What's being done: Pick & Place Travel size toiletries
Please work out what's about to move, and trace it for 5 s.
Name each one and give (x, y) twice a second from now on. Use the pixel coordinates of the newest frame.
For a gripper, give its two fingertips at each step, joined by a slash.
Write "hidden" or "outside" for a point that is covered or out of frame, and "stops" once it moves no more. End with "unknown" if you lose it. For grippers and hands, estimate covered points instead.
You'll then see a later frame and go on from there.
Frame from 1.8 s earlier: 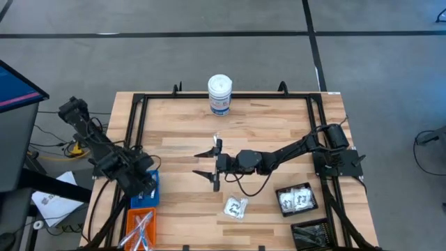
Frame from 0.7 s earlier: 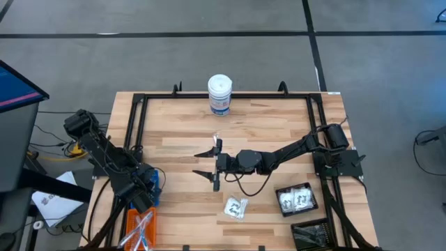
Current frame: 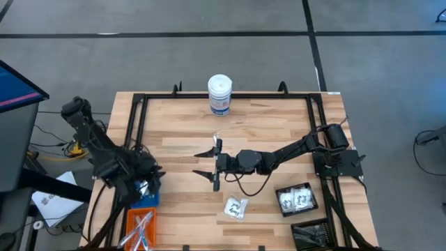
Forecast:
robot's left gripper: (162, 168)/(165, 172) (174, 152)/(177, 158) (194, 152)/(194, 159) (211, 143)/(210, 148) (206, 167)/(205, 170) (201, 195)/(200, 199) stops
robot's right gripper: (193, 170)/(194, 156) (193, 171)/(194, 156) (194, 182)/(193, 167) (198, 197)/(195, 181) (197, 195)/(194, 179) (197, 194)/(194, 179) (196, 186)/(195, 171) (219, 148)/(227, 139) (221, 143)/(229, 138) (215, 148)/(221, 144) (217, 153)/(220, 150)

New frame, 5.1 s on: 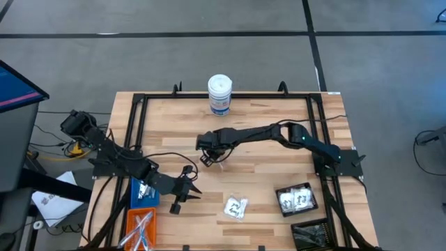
pink wrapped toothbrush: (220, 153) (224, 158) (228, 162) (233, 167) (231, 175) (229, 183) (227, 190) (224, 187) (220, 183) (218, 182) (217, 180)
robot's left gripper: (202, 194)/(201, 198) (202, 194)/(201, 198) (202, 194)/(201, 198) (205, 190)/(204, 194) (210, 191)/(209, 195) (215, 190)/(213, 193) (217, 188)/(212, 196) (216, 190)/(208, 200) (217, 183)/(210, 192) (216, 184)/(211, 192) (214, 187)/(214, 188)
robot's right gripper: (216, 154)/(219, 151) (216, 140)/(217, 139) (228, 127)/(229, 127) (233, 165)/(232, 164) (235, 179)/(235, 178) (230, 189)/(229, 188) (225, 191)/(225, 191) (220, 184)/(220, 184) (217, 183)/(217, 183) (216, 175)/(215, 175) (216, 177)/(214, 176)

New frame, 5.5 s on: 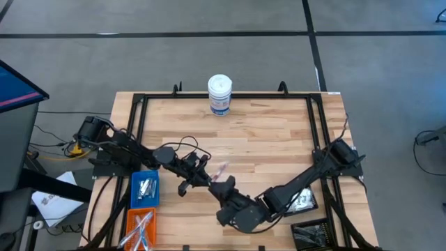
pink wrapped toothbrush: (215, 178) (196, 175) (177, 172) (175, 169) (180, 166) (182, 165) (183, 166) (184, 166) (184, 168) (183, 171) (186, 172)
robot's left gripper: (215, 185)/(214, 186) (198, 174)/(198, 175) (186, 180)/(186, 181) (182, 180)/(182, 181) (186, 171)/(186, 172) (187, 172)/(187, 173) (188, 171)/(188, 172) (189, 173)/(189, 174) (188, 175)/(188, 176) (190, 176)/(189, 184) (191, 173)/(189, 186)
robot's right gripper: (209, 188)/(208, 184) (207, 199)/(207, 193) (190, 194)/(189, 189) (191, 189)/(190, 184) (188, 177)/(188, 172) (187, 173)/(188, 165) (183, 175)/(184, 160) (181, 178)/(182, 163) (182, 172)/(182, 171) (182, 174)/(183, 173) (188, 172)/(188, 172)

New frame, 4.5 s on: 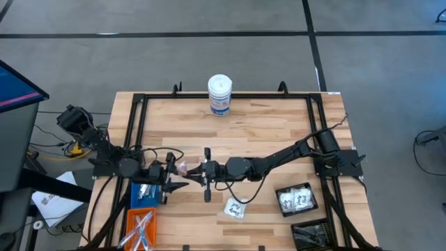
pink wrapped toothbrush: (183, 171) (186, 172) (186, 171) (185, 170) (184, 168) (183, 166) (180, 175) (180, 205) (178, 232) (177, 247) hidden
robot's left gripper: (190, 176)/(189, 184) (191, 173)/(189, 186) (189, 168)/(188, 180) (189, 165)/(189, 175) (191, 169)/(191, 171) (191, 170)/(191, 171) (185, 169)/(185, 170) (184, 195)/(185, 195) (189, 232)/(190, 232) (184, 247)/(185, 247) outside
robot's right gripper: (182, 174)/(183, 173) (188, 172)/(188, 172) (189, 175)/(189, 175) (188, 172)/(188, 172) (188, 171)/(188, 170) (188, 174)/(189, 166) (217, 145)/(218, 129) (233, 111)/(238, 97) (230, 93)/(235, 79) (226, 89)/(231, 74) (224, 89)/(229, 75)

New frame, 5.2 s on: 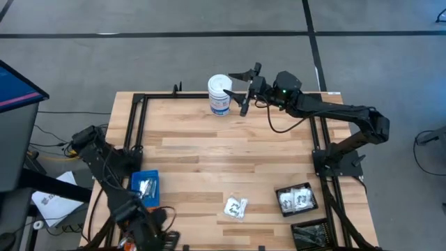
robot's left gripper: (164, 250)/(165, 250) (134, 237)/(135, 238) (139, 225)/(141, 226) (135, 226)/(141, 229) (137, 226)/(143, 227) (141, 234)/(141, 234) (144, 231)/(144, 231) (148, 222)/(148, 222) (149, 224)/(149, 224) (134, 215)/(134, 215) (124, 221)/(124, 221)

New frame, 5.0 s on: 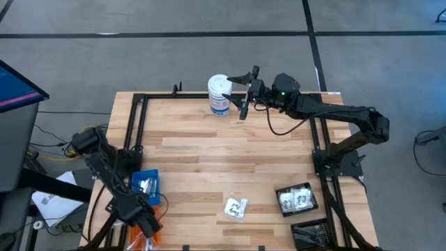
robot's left gripper: (124, 221)/(124, 221) (124, 216)/(124, 216) (124, 217)/(124, 217) (118, 225)/(118, 225) (127, 236)/(127, 236) (128, 233)/(128, 233) (168, 231)/(168, 231) outside (166, 246)/(166, 246) (167, 238)/(167, 238) (168, 237)/(168, 237)

